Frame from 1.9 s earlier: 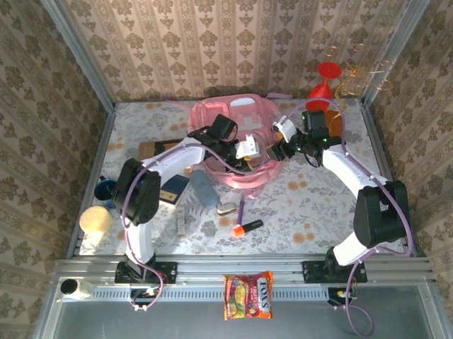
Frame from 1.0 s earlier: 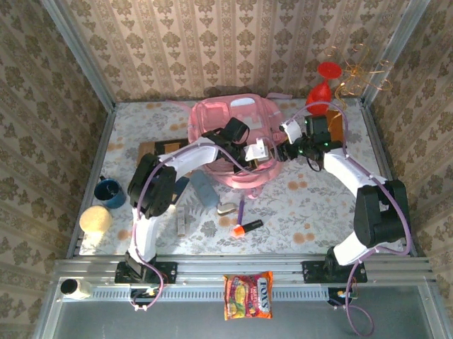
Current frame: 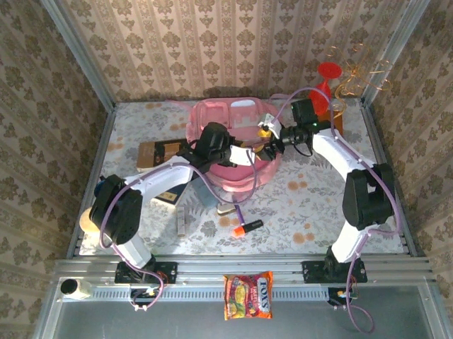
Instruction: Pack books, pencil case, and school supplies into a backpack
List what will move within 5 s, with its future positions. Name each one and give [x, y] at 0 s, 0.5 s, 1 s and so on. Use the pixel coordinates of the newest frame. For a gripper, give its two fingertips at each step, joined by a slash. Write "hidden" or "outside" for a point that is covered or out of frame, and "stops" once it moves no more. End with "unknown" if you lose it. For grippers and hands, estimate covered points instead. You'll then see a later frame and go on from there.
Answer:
left gripper: [249, 151]/[249, 148] [247, 150]/[247, 148] [242, 151]/[242, 148] [233, 154]/[235, 151] [230, 156]/[232, 153] [233, 158]/[235, 155] [236, 159]/[237, 156] [236, 160]/[237, 157] [234, 160]/[236, 157] [233, 160]/[235, 157] [239, 159]/[240, 156]
right gripper: [254, 151]/[259, 133] [253, 153]/[255, 140] [250, 151]/[251, 146] [252, 155]/[252, 150] [253, 157]/[254, 150] [252, 156]/[254, 144] [250, 156]/[255, 137] [250, 156]/[254, 138] [250, 155]/[253, 142] [250, 154]/[252, 146] [252, 154]/[253, 149]

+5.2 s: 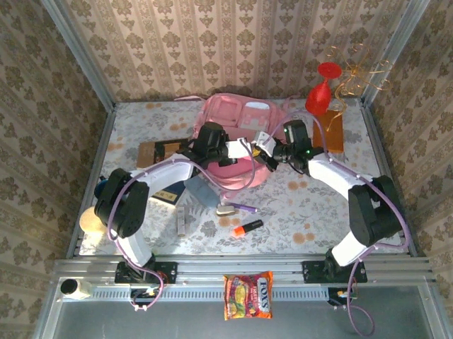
pink backpack: [237, 141] [243, 137] [243, 137] [242, 137] [242, 137] [242, 137] [243, 137] stops
left gripper: [241, 158]/[243, 155] [243, 155]/[245, 153] [231, 156]/[232, 153] [180, 162]/[186, 151] [155, 177]/[163, 170] [155, 182]/[162, 175] [156, 159]/[161, 150] [156, 157]/[163, 149] [153, 157]/[160, 150] [149, 158]/[154, 151] [144, 160]/[148, 153]
right gripper: [253, 155]/[254, 150] [255, 155]/[256, 150] [242, 159]/[243, 155] [229, 170]/[236, 159] [188, 184]/[197, 170] [173, 182]/[178, 171] [169, 166]/[170, 155] [169, 165]/[170, 155] [170, 164]/[171, 154] stops

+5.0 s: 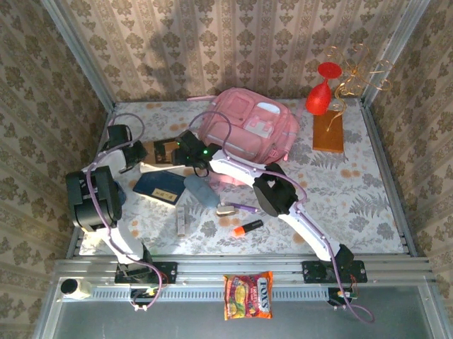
brown and black book: [165, 154] [165, 154] [164, 156] [162, 157] [163, 156] [163, 153] [163, 144] [179, 142] [208, 147] [230, 163] [238, 172]
left gripper: [144, 160]/[148, 153] [142, 160]/[146, 149] [140, 163]/[145, 147] [140, 168]/[144, 151] [140, 171]/[145, 156] [139, 166]/[144, 151] [134, 146]/[140, 134] [143, 143]/[151, 130] [160, 155]/[176, 134] [181, 162]/[201, 141] [202, 174]/[223, 158]
right gripper: [172, 162]/[173, 153] [182, 165]/[173, 153] [186, 169]/[170, 152] [179, 170]/[167, 151] [176, 165]/[171, 154] [174, 154]/[170, 147] [171, 140]/[168, 135] [186, 134]/[183, 130] [219, 143]/[216, 139] [238, 155]/[235, 152] [251, 173]/[249, 169]

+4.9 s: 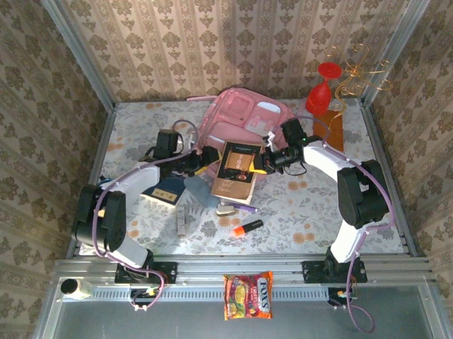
brown and black book: [238, 172] [238, 172] [239, 172] [215, 159] [189, 145] [187, 150] [188, 154] [205, 154] [221, 153] [231, 148] [230, 132]
left gripper: [200, 173]/[221, 155] [210, 177]/[229, 167] [224, 173]/[229, 167] [202, 161]/[206, 156] [179, 148]/[181, 144] [180, 153]/[181, 148] [178, 156]/[180, 152] [194, 155]/[196, 151] [209, 154]/[211, 150] [218, 149]/[221, 145] [221, 137]/[223, 132]
right gripper: [251, 172]/[249, 168] [251, 175]/[249, 172] [253, 176]/[251, 172] [249, 173]/[244, 167] [243, 170]/[237, 162] [233, 181]/[227, 173] [236, 174]/[232, 169] [237, 160]/[234, 155] [239, 145]/[235, 141] [239, 137]/[235, 133] [237, 137]/[234, 132]

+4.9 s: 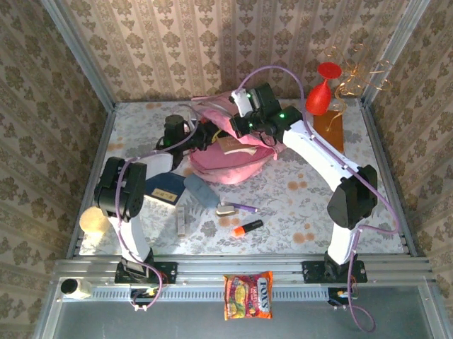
brown and black book: [230, 131] [230, 136] [231, 139] [230, 138] [236, 139] hidden hidden hidden hidden hidden hidden
dark blue book: [162, 186] [162, 186] [162, 186] [162, 186] [162, 186] [162, 186] [162, 185] [164, 178] [165, 171] [165, 158] [173, 146]
left gripper: [219, 135]/[222, 131] [225, 144]/[231, 139] [229, 149]/[237, 145] [226, 151]/[232, 146] [188, 164]/[196, 155] [157, 187]/[165, 178] [159, 199]/[167, 192] [158, 188]/[164, 182] [157, 178]/[162, 172] [154, 165]/[158, 160] [159, 152]/[162, 147]
right gripper: [237, 136]/[234, 132] [237, 137]/[234, 133] [238, 138]/[234, 134] [242, 145]/[238, 140] [246, 152]/[242, 148] [236, 164]/[231, 155] [227, 163]/[222, 152] [228, 163]/[222, 152] [228, 164]/[222, 152] [225, 161]/[219, 150] [219, 154]/[215, 144]

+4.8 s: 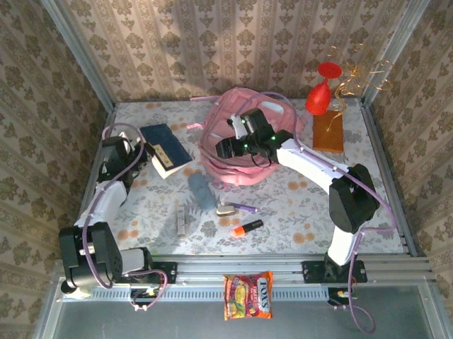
dark blue book: [165, 149] [189, 140] [221, 127] [259, 111] [273, 113] [285, 117] [290, 125] [270, 142] [250, 158] [244, 155] [245, 143]
left gripper: [152, 156]/[155, 151] [173, 144]/[177, 139] [193, 146]/[197, 139] [211, 164]/[217, 155] [237, 179]/[243, 172] [245, 176]/[249, 170] [247, 173]/[250, 168] [248, 158]/[251, 155] [248, 144]/[251, 141] [248, 139]/[251, 136] [248, 138]/[251, 135]
right gripper: [221, 158]/[216, 146] [214, 147]/[212, 140] [230, 133]/[228, 129] [268, 119]/[266, 115] [280, 120]/[279, 116] [292, 125]/[291, 121] [298, 132]/[296, 128] [278, 149]/[277, 145] [259, 166]/[257, 162] [253, 164]/[251, 159] [252, 152]/[250, 148]

